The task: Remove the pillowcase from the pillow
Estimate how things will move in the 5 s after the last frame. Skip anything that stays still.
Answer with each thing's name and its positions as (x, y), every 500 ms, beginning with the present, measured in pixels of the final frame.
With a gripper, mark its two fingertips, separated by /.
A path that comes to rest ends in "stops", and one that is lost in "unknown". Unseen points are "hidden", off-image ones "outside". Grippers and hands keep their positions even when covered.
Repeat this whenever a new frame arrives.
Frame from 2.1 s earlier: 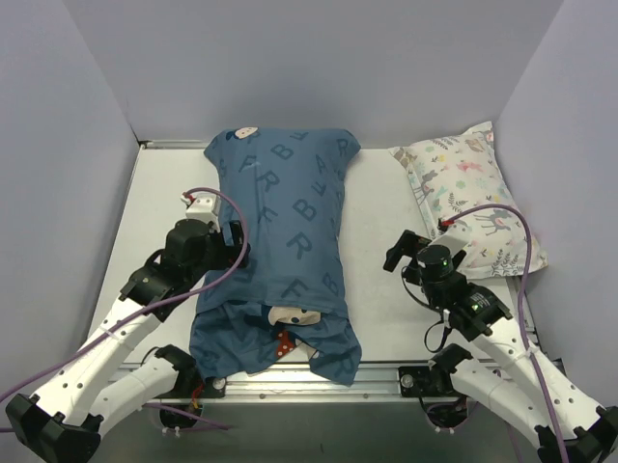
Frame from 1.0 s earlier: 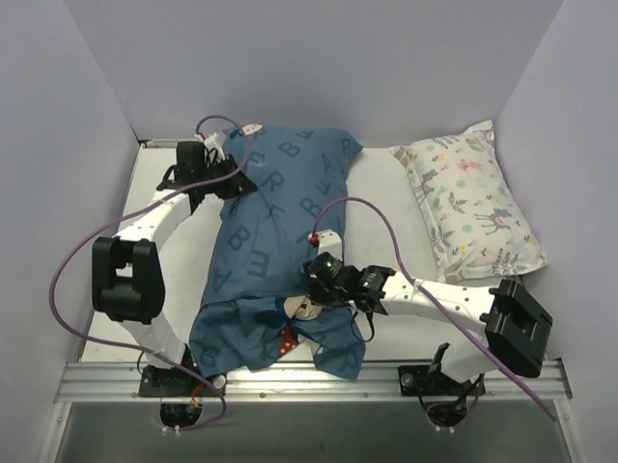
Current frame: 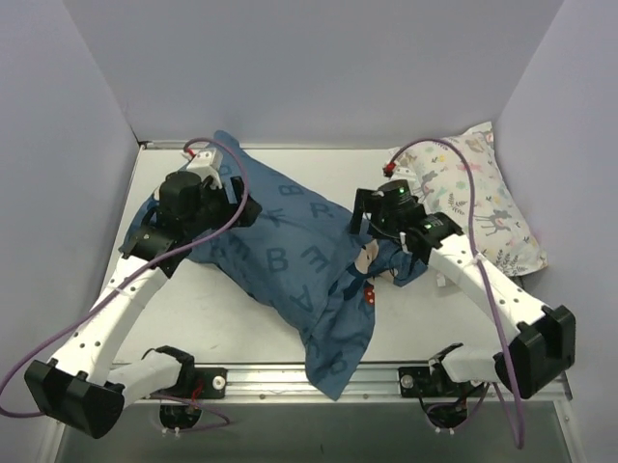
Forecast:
blue letter-print pillowcase: (277, 246) (268, 244) (268, 244) (269, 242) (265, 235) (257, 228) (261, 227) (268, 225) stops
white pillow: hidden hidden hidden hidden hidden (274, 228) (279, 227) (286, 226) stops
robot's left gripper: (232, 208)/(262, 207) (297, 229)/(329, 248) (321, 238)/(348, 262) (324, 237)/(333, 245) (272, 203)/(272, 203) (273, 228)/(273, 228) (287, 227)/(287, 227) (295, 218)/(295, 218) (288, 217)/(298, 218) (297, 202)/(329, 214) (335, 231)/(367, 250)
robot's right gripper: (351, 222)/(383, 226) (350, 275)/(374, 283) (343, 276)/(343, 276) (354, 275)/(354, 275) (379, 273)/(379, 273) (363, 254)/(383, 260) (350, 278)/(355, 279) (372, 299)/(372, 299) (353, 293)/(353, 293) (357, 290)/(357, 290) (359, 289)/(359, 289)

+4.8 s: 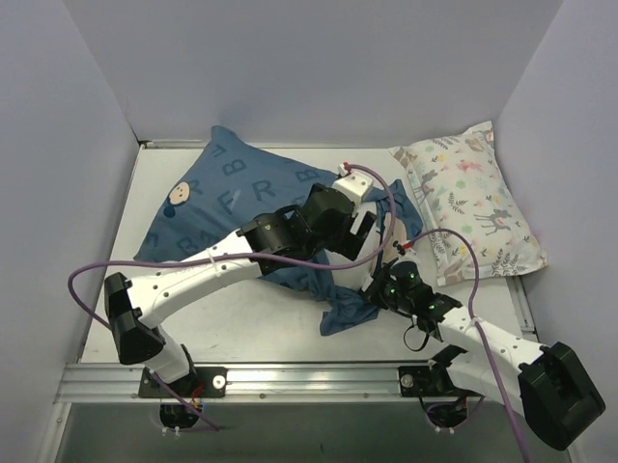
blue letter-print pillowcase: (268, 223) (270, 223) (273, 221) (275, 215) (264, 216) (256, 224) (253, 230) (251, 235) (250, 233) (257, 225) (256, 221)
white pillow: (287, 225) (287, 225) (288, 222) (288, 215) (276, 219) (271, 228) (275, 236) (278, 241) (281, 232) (285, 215) (283, 215)
robot's left gripper: (328, 219)/(360, 238) (333, 247)/(362, 264) (349, 240)/(349, 240) (349, 215)/(349, 215) (325, 231)/(325, 231) (310, 261)/(310, 261) (311, 259)/(311, 259) (299, 255)/(299, 255) (299, 231)/(299, 231) (304, 193)/(304, 193) (317, 189)/(317, 189)
robot's right gripper: (358, 290)/(358, 290) (362, 290)/(363, 290) (364, 287)/(364, 287) (361, 292)/(361, 292) (370, 265)/(371, 265) (362, 252)/(381, 259) (356, 241)/(367, 243) (394, 233)/(395, 233) (340, 203)/(346, 210) (370, 188)/(384, 204) (388, 189)/(404, 209)

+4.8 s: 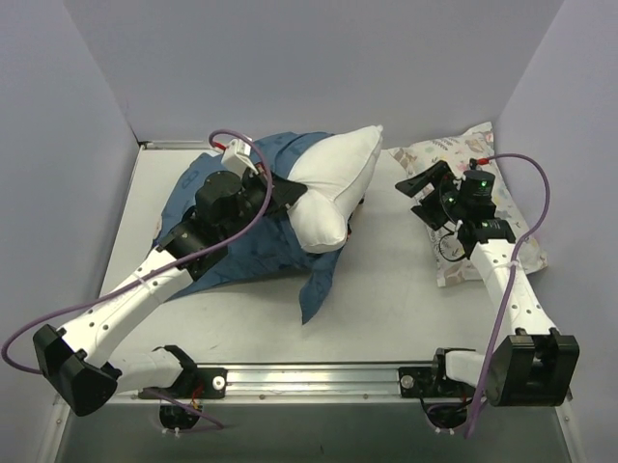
blue letter-print pillowcase: (253, 217) (261, 228) (265, 231) (268, 231) (265, 228) (265, 230) (266, 231) (262, 222) (258, 215) (245, 219) (234, 226)
white pillow: (281, 207) (286, 229) (292, 235) (295, 234) (294, 229) (295, 229) (295, 229) (310, 213) (325, 199) (325, 198) (303, 216)
robot's left gripper: (305, 185)/(305, 185) (350, 226)/(350, 226) (362, 246)/(362, 246) (367, 243)/(367, 243) (358, 219)/(384, 221) (197, 205)/(230, 192) (198, 230)/(207, 226) (186, 211)/(186, 211) (161, 208)/(161, 208) (152, 222)/(152, 222) (124, 231)/(124, 231)
robot's right gripper: (397, 185)/(411, 205) (367, 222)/(387, 238) (361, 263)/(380, 276) (356, 258)/(367, 268) (371, 252)/(372, 253) (372, 250)/(374, 251) (371, 250)/(373, 251) (377, 228)/(378, 229) (407, 198)/(408, 200) (422, 175)/(423, 176) (518, 105)/(518, 105)

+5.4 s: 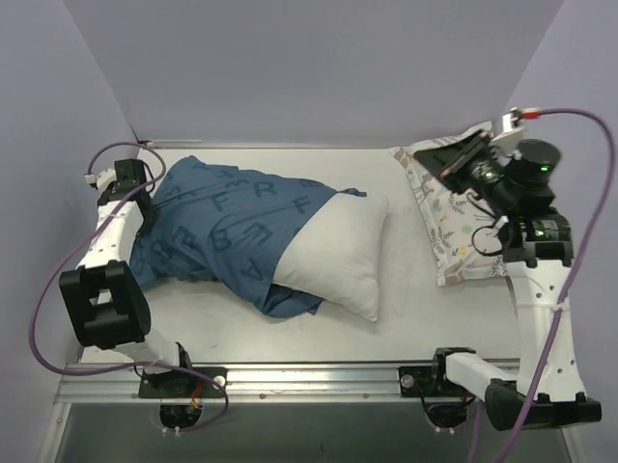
blue letter-print pillowcase: (229, 231) (227, 233) (222, 234) (201, 229) (201, 228) (212, 236) (227, 247) (228, 247) (222, 246) (214, 244) (221, 230)
white pillow: (287, 241) (286, 243) (284, 242) (266, 240) (270, 240) (290, 240) (308, 243) (308, 245) (308, 244) (306, 241) (307, 238)
robot's left gripper: (141, 228)/(141, 228) (144, 188)/(176, 172) (242, 173)/(274, 174) (259, 175)/(284, 181) (266, 174)/(266, 174) (218, 168)/(218, 168) (212, 170)/(237, 168) (219, 224)/(253, 219) (248, 288)/(277, 285) (268, 262)/(268, 262) (260, 167)/(260, 167)
robot's right gripper: (418, 152)/(418, 153) (345, 205)/(374, 213) (321, 237)/(322, 237) (301, 229)/(302, 230) (311, 229)/(313, 230) (358, 225)/(360, 226) (366, 231)/(373, 233) (353, 237)/(388, 235) (348, 279)/(381, 272) (359, 256)/(359, 256) (362, 213)/(362, 213)

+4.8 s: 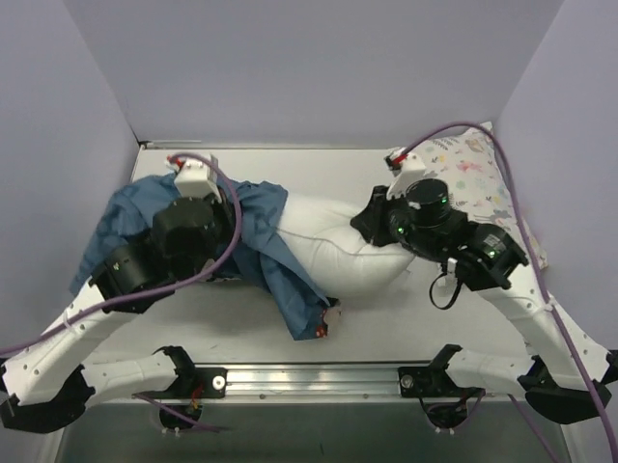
blue letter-print pillowcase: (202, 242) (248, 212) (259, 203) (259, 208) (249, 256) (253, 271) (249, 270) (253, 262) (228, 242) (222, 253) (221, 254)
white pillow: (302, 238) (313, 237) (315, 234) (316, 246) (327, 271) (330, 280) (329, 280) (324, 266) (337, 237) (332, 246) (333, 256)
robot's left gripper: (241, 206)/(241, 206) (295, 194)/(295, 194) (309, 180)/(309, 180) (317, 189)/(317, 189) (302, 221)/(303, 220) (276, 181)/(309, 182) (248, 236)/(281, 241) (261, 230)/(261, 230) (196, 197)/(196, 197) (205, 224)/(205, 224) (210, 222)/(210, 222)
robot's right gripper: (354, 220)/(354, 220) (356, 217)/(377, 225) (381, 172)/(414, 185) (345, 244)/(378, 247) (357, 213)/(378, 217) (375, 192)/(410, 200) (349, 275)/(383, 275) (364, 252)/(365, 252) (397, 219)/(399, 220) (394, 227)/(399, 228) (338, 230)/(375, 219)

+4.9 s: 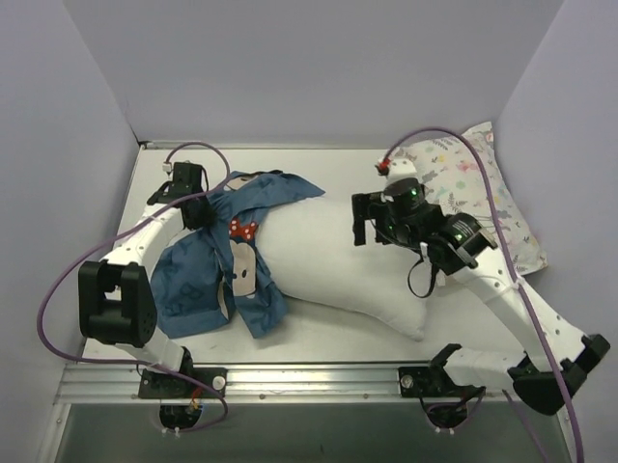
blue letter-print pillowcase: (221, 254) (222, 254) (221, 251) (194, 245) (193, 250) (193, 246) (182, 212) (196, 199) (213, 195) (218, 190) (214, 184)
white pillow: (332, 256) (337, 259) (334, 247) (299, 248) (308, 250) (306, 244) (312, 242) (322, 240) (312, 240) (301, 251) (286, 278)
robot's left gripper: (209, 222)/(209, 222) (211, 222)/(211, 222) (188, 211)/(188, 211) (174, 207)/(187, 199) (175, 199)/(206, 185) (184, 234)/(216, 219) (213, 249)/(245, 241) (214, 226)/(216, 225) (170, 227)/(170, 227) (170, 226)/(171, 226) (179, 240)/(179, 239)
robot's right gripper: (353, 228)/(391, 221) (311, 251)/(313, 250) (334, 222)/(336, 222) (366, 213)/(367, 213) (286, 286)/(310, 256) (295, 259)/(295, 258) (296, 226)/(298, 225) (309, 222)/(311, 221) (320, 219)/(322, 219) (322, 215)/(324, 214) (303, 236)/(332, 216)

